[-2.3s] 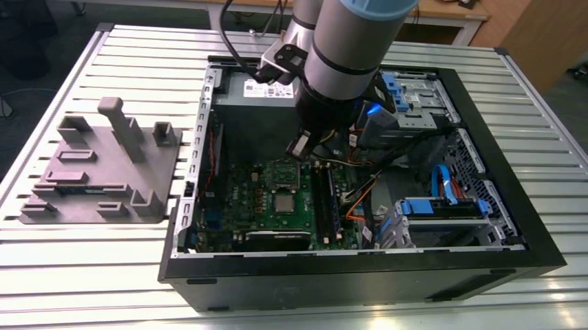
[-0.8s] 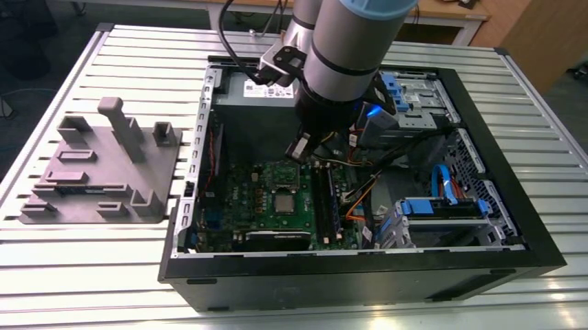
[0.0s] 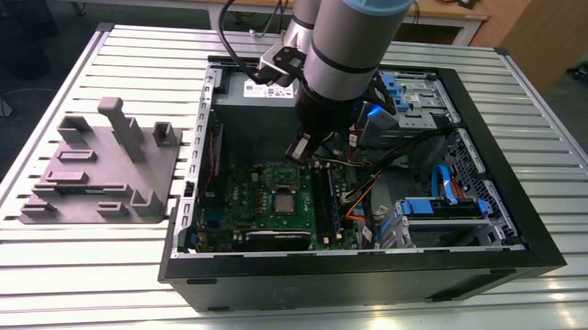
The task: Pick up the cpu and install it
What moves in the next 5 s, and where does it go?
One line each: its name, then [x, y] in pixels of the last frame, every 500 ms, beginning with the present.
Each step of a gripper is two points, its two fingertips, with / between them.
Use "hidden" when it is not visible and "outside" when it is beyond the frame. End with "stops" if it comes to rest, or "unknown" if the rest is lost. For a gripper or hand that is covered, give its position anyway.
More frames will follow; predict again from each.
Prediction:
metal CPU socket retention bracket: [285, 175] [285, 176] [284, 176] [284, 176] [284, 177] [284, 177] [284, 179] [284, 190] [285, 200] stops

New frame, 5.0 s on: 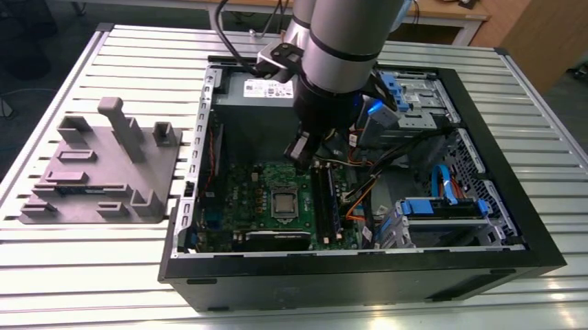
gripper: [305, 171]/[305, 171] [304, 176]/[304, 176] [304, 178]/[304, 178] [303, 181]/[303, 181] [300, 186]/[300, 186] [300, 193]/[300, 193] [300, 198]/[300, 198] [301, 198]/[301, 198] [302, 195]/[301, 195] stops

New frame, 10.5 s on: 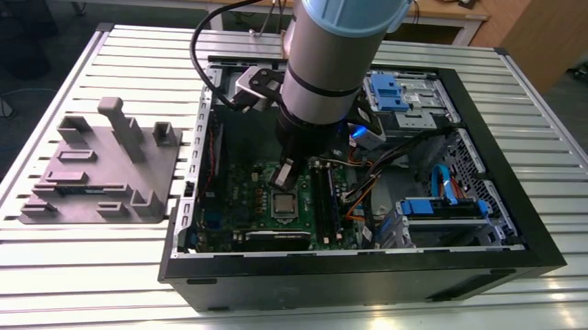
gripper: [292, 189]/[292, 190] [286, 189]/[286, 190] [286, 186]/[286, 186] [286, 183]/[286, 183] [293, 183]/[293, 183] [300, 182]/[299, 182] [301, 181]/[301, 181] [303, 182]/[303, 182] stops

